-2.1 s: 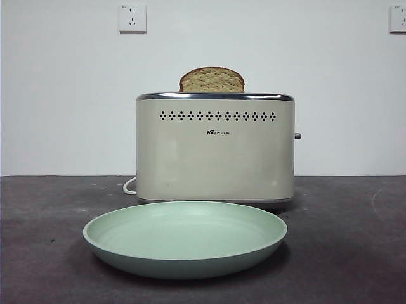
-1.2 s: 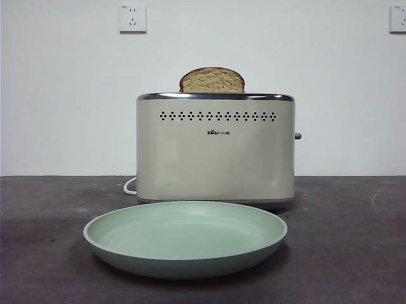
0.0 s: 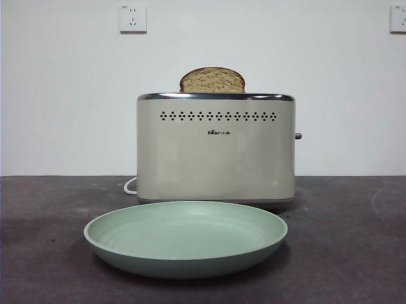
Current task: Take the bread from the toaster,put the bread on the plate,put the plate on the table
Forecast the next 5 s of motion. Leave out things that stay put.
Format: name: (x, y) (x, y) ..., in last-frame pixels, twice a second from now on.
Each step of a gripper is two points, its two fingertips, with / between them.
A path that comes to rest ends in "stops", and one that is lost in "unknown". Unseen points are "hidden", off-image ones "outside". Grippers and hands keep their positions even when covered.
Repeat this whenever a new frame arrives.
slice of bread: (212, 111) (212, 111) (212, 111) (212, 111) (212, 111) (213, 108) (215, 70) hidden hidden hidden (24, 14)
left gripper: outside outside (157, 6)/(129, 18) (207, 39)/(179, 58) (223, 75)/(203, 83) (214, 75)/(208, 76) (211, 36)/(206, 35) outside outside outside outside
right gripper: outside outside outside outside outside outside outside outside (326, 56)/(374, 111) (291, 114)/(343, 162) (253, 187)/(301, 222)

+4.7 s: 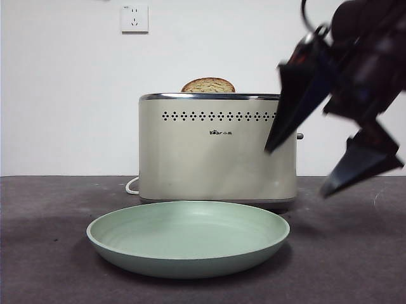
slice of bread: hidden (24, 14) (25, 15) (41, 3) (71, 0) (102, 72) (117, 110) (132, 101) (241, 132) (301, 196) (287, 229)
pale green plate: (185, 239) (185, 239) (189, 237) (172, 180) (115, 111) (103, 106) (112, 123) (124, 112) (238, 140) (301, 202) (286, 234)
left gripper: outside outside outside outside outside (115, 51)/(105, 60) (135, 30)/(98, 80) outside outside outside outside
right gripper: (268, 151)/(323, 194) (245, 209)/(288, 239) (267, 231)/(276, 234) (252, 174)/(259, 177) (219, 117)/(226, 121) (213, 104)/(221, 109) (224, 114)/(232, 118) (235, 112)/(243, 115) (318, 131)/(325, 133) (366, 182)/(373, 185) (352, 221)/(358, 224)

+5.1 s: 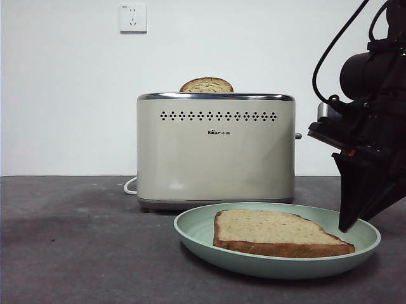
right gripper: (343, 230)/(349, 232) (319, 213)/(367, 230) (358, 60)/(402, 93) outside outside outside outside outside outside outside outside

